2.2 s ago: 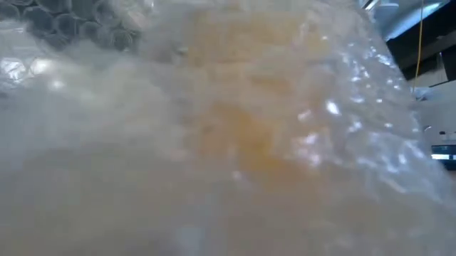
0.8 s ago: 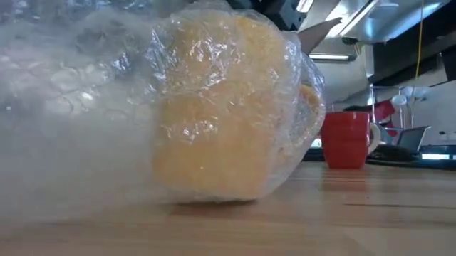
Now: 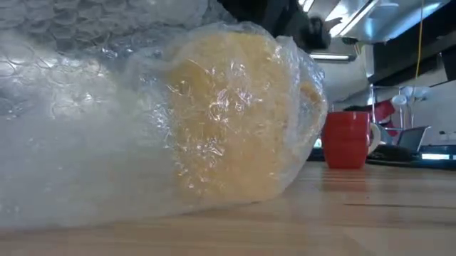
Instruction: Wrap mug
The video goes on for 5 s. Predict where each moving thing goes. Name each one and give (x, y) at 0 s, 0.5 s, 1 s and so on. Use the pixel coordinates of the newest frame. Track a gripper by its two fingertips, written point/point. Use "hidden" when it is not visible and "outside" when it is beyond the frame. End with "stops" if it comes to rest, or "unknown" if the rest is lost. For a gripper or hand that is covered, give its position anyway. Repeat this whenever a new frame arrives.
yellow mug: (238, 115) (243, 118) (242, 119) (239, 120) (236, 121) (242, 121) (249, 122) (259, 122) (267, 124) (271, 126) (271, 127)
bubble wrap sheet: (150, 114) (153, 112) (154, 109) (155, 107) (157, 104) (171, 102) (189, 100) (202, 102) (210, 102) (212, 107) (214, 113)
left gripper: (167, 43)/(153, 60) (185, 43)/(168, 63) (174, 41)/(156, 73) (155, 38)/(137, 83) (136, 36)/(118, 94) (155, 41)/(142, 85) (185, 48)/(177, 71) (201, 54)/(194, 68) (205, 55)/(198, 70) (205, 61)/(197, 74) (202, 69)/(192, 80)
right gripper: (235, 39)/(256, 46) outside outside outside (232, 46)/(249, 50) (237, 46)/(254, 50) (243, 46)/(260, 50) outside (221, 50)/(239, 46) (227, 57)/(243, 55) (223, 61)/(235, 62)

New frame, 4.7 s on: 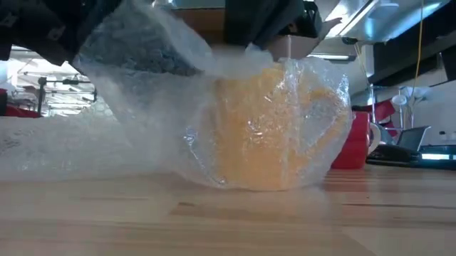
yellow mug: (271, 127) (271, 127) (280, 127) (265, 124) (254, 123) (237, 124) (237, 124) (239, 124) stops
bubble wrap sheet: (212, 110) (216, 115) (224, 107) (214, 100) (219, 97) (222, 108) (223, 111) (226, 114) (229, 118) (230, 123) (228, 123)
left gripper: (205, 65)/(197, 77) (199, 71)/(190, 82) (267, 64)/(246, 71) (183, 75)/(170, 87) (141, 77)/(135, 87) (194, 34)/(187, 47) (191, 43)/(185, 54) (195, 46)/(189, 57) (199, 50)/(192, 61) (186, 31)/(180, 45) (153, 36)/(148, 50)
right gripper: (232, 63)/(246, 60) (217, 60)/(228, 63) (239, 18)/(271, 21) (223, 51)/(251, 52) (214, 71)/(239, 71) (217, 75)/(235, 75) (221, 75)/(239, 75) (220, 67)/(239, 67) (220, 59)/(239, 59) (229, 73)/(244, 73) (226, 84)/(242, 84)

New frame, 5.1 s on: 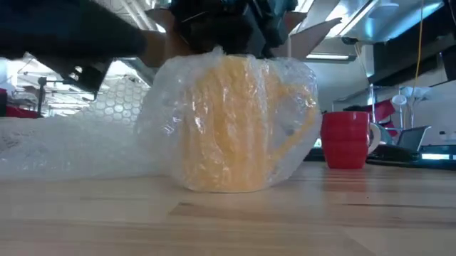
yellow mug: (242, 124) (218, 120) (214, 119) (219, 120) (225, 122) (229, 123) (227, 122) (220, 121) stops
bubble wrap sheet: (227, 122) (202, 116) (195, 114) (204, 116) (215, 119) (224, 121) (223, 119) (213, 119) (209, 118) (206, 116) (204, 115)
left gripper: (146, 38)/(141, 52) (148, 37)/(142, 50) (150, 27)/(144, 39) outside outside outside (87, 42)/(81, 52) (86, 52)/(81, 63) (84, 62)/(78, 73) (86, 67)/(80, 78) (86, 69)/(80, 80)
right gripper: (224, 85)/(241, 85) (204, 71)/(221, 71) (206, 56)/(221, 56) (207, 61)/(222, 61) (206, 71)/(222, 71) (205, 80)/(223, 80) (207, 89)/(224, 89) (201, 77)/(219, 77) (204, 66)/(226, 65) (218, 63)/(237, 61) (220, 65)/(237, 63)

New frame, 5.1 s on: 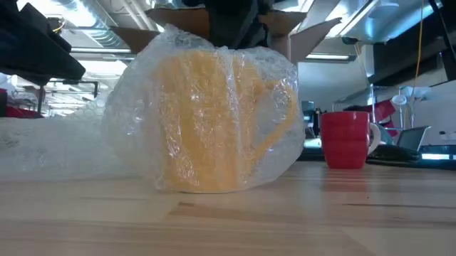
yellow mug: (219, 121) (216, 119) (217, 99) (212, 31) (214, 28) (193, 117) (209, 117) (210, 118) (216, 118) stops
bubble wrap sheet: (204, 115) (194, 112) (192, 89) (198, 28) (197, 28) (169, 124) (174, 122) (173, 122) stops
left gripper: (86, 70)/(80, 80) (85, 70)/(79, 81) (85, 71)/(78, 82) (85, 73)/(78, 84) (82, 76)/(74, 87) (76, 72)/(66, 85) (78, 78)/(69, 88) (69, 79)/(63, 90) (65, 74)/(59, 86) (61, 69)/(54, 82) (61, 60)/(50, 78)
right gripper: (219, 65)/(237, 64) (217, 77)/(237, 75) (221, 60)/(242, 57) outside outside (204, 32)/(230, 38) (195, 32)/(224, 36) (192, 31)/(219, 34) (192, 28)/(217, 32) outside outside

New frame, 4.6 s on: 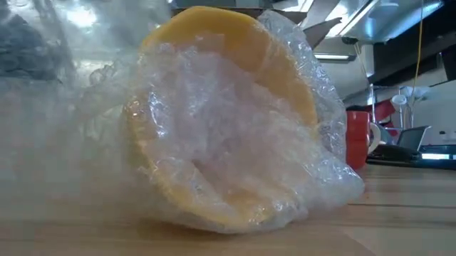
yellow mug: (217, 118) (218, 118) (219, 119) (219, 119) (220, 119) (220, 119) (221, 119) (213, 121) (192, 119) (171, 110) (170, 117)
bubble wrap sheet: (175, 119) (175, 118) (175, 117) (175, 117) (175, 117) (175, 117) (175, 117) (167, 116) (153, 115) (146, 117) (115, 110)
left gripper: (61, 68)/(53, 82) (61, 59)/(49, 76) (63, 52)/(48, 73) (74, 53)/(60, 72) (97, 55)/(86, 68) (118, 51)/(105, 63) (118, 49)/(97, 66) (111, 44)/(93, 63) (114, 55)/(104, 72) (134, 84)/(125, 100) (113, 21)/(98, 36)
right gripper: outside outside outside outside (370, 141)/(380, 133) (365, 107)/(372, 103) (336, 58)/(342, 83) (296, 64)/(303, 98) (248, 91)/(261, 107) (207, 60)/(228, 64) (190, 55)/(212, 62)

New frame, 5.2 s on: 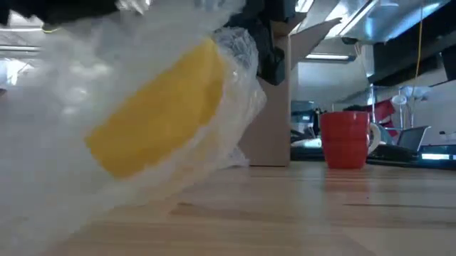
yellow mug: (167, 117) (151, 108) (150, 109) (150, 110) (237, 115) (243, 114) (243, 114) (242, 113) (240, 112) (237, 111) (235, 110)
bubble wrap sheet: (114, 114) (100, 110) (102, 114) (103, 117) (166, 134) (159, 128) (159, 128) (191, 131) (192, 130) (172, 127) (153, 124)
left gripper: (118, 4)/(103, 16) (37, 7)/(25, 21) (63, 71)/(45, 86) (89, 135)/(64, 151) (165, 114)/(140, 134) (151, 58)/(121, 82) (171, 47)/(150, 69) (168, 52)/(152, 78) (168, 55)/(152, 81) (170, 58)/(149, 80) (171, 60)/(146, 78)
right gripper: (189, 53)/(210, 60) (153, 53)/(175, 60) (153, 46)/(175, 53) (153, 39)/(175, 46) (228, 28)/(254, 38) (232, 26)/(259, 33) (243, 29)/(265, 39) (230, 31)/(254, 36) (225, 33)/(250, 36) (227, 34)/(252, 38) (228, 36)/(253, 39)

